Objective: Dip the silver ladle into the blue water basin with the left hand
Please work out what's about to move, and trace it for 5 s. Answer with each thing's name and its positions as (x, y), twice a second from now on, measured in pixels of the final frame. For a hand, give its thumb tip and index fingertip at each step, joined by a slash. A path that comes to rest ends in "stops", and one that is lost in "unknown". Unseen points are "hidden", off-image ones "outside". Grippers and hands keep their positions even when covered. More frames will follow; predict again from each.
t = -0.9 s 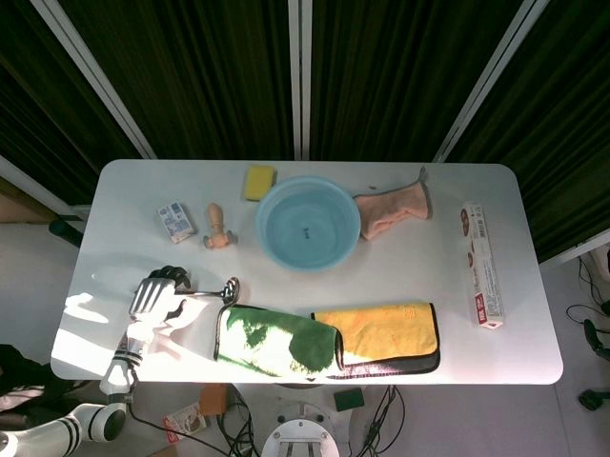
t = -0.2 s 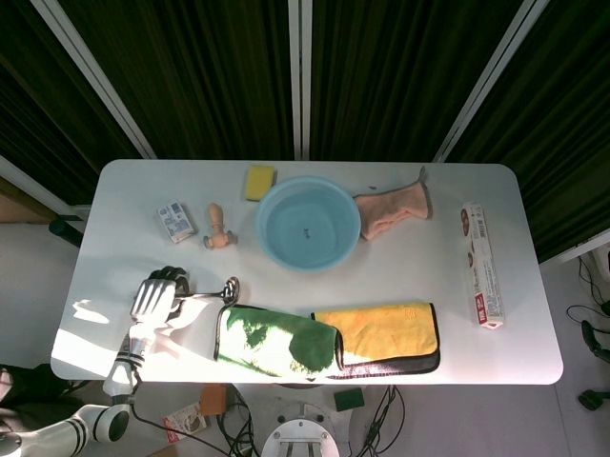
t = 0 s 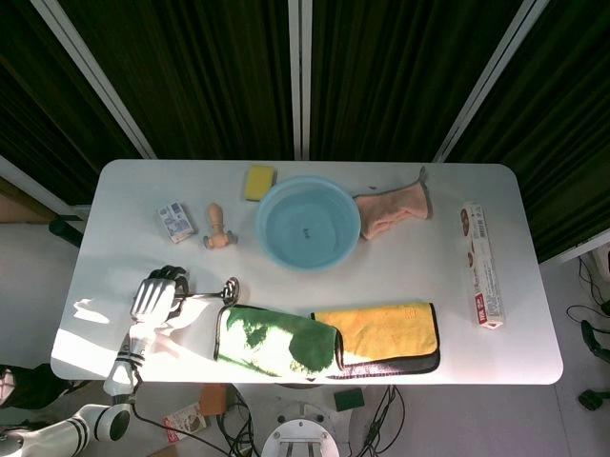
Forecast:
silver ladle: (193, 293) (195, 291) (197, 289) (201, 285) (209, 273) (226, 238) (251, 222) (269, 213) (274, 213) (279, 220) (276, 221)
left robot hand: (182, 297)/(184, 288) (186, 295)/(187, 288) (188, 293)/(189, 287) (192, 290)/(193, 283) (199, 275)/(201, 268) (214, 241)/(217, 233) (240, 223)/(242, 215) (260, 213)/(265, 202) (266, 212)/(276, 199) (271, 219)/(278, 205) (268, 219)/(272, 204)

